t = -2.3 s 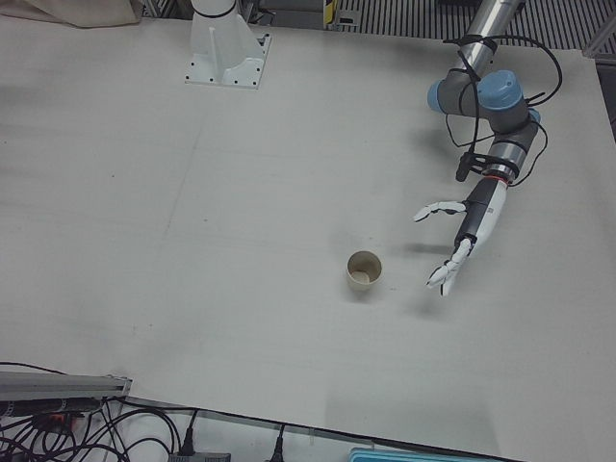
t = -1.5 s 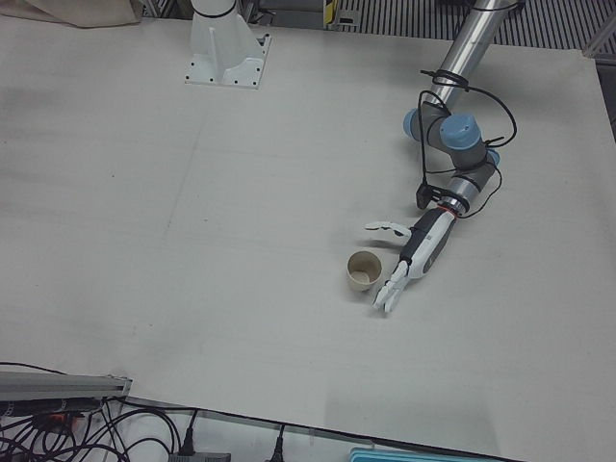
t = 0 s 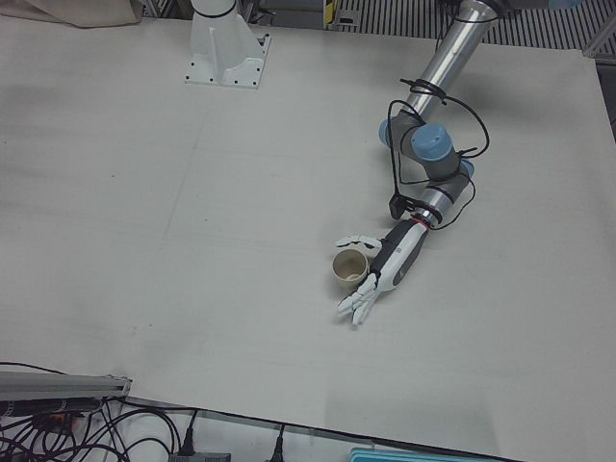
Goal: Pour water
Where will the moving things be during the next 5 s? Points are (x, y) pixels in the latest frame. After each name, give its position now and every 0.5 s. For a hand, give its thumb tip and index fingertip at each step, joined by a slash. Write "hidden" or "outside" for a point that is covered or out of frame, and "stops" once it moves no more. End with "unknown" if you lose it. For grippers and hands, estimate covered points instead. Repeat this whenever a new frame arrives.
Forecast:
beige cup: (350, 269) (352, 261) (354, 253) (354, 243) (347, 225) (340, 206) (337, 200) (338, 201) (343, 200) (351, 198) (310, 213)
right robot hand: (336, 244)/(339, 310) (341, 236)/(335, 291) (346, 227)/(332, 272) (348, 217)/(328, 252) (341, 199)/(320, 233) (335, 180)/(312, 214) (333, 174)/(310, 207) (334, 174)/(311, 207) (339, 173)/(316, 206) (347, 171)/(324, 203) (308, 190)/(286, 218)

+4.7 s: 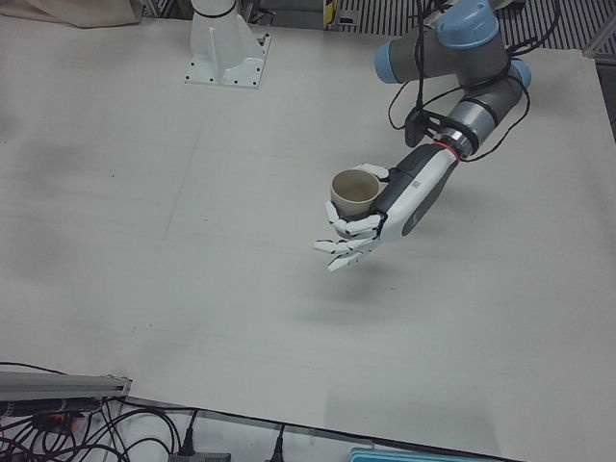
beige cup: (354, 197) (284, 222) (263, 223) (253, 219) (253, 212) (272, 211) (332, 219) (384, 227) (400, 233) (416, 238) (423, 243)
stack of white paper cups: hidden hidden hidden (98, 121) (122, 149) (139, 168) hidden hidden hidden hidden hidden
left robot hand: outside outside outside (113, 109)/(116, 153) (130, 133)/(138, 178) (142, 151)/(154, 196) outside outside outside outside outside
right robot hand: (350, 170)/(327, 202) (283, 202)/(262, 227) (263, 203)/(243, 228) (253, 199)/(232, 223) (253, 191)/(231, 217) (272, 188)/(249, 215) (329, 195)/(308, 225) (376, 203)/(359, 234) (391, 210)/(377, 240) (406, 218)/(394, 247) (413, 217)/(403, 252)

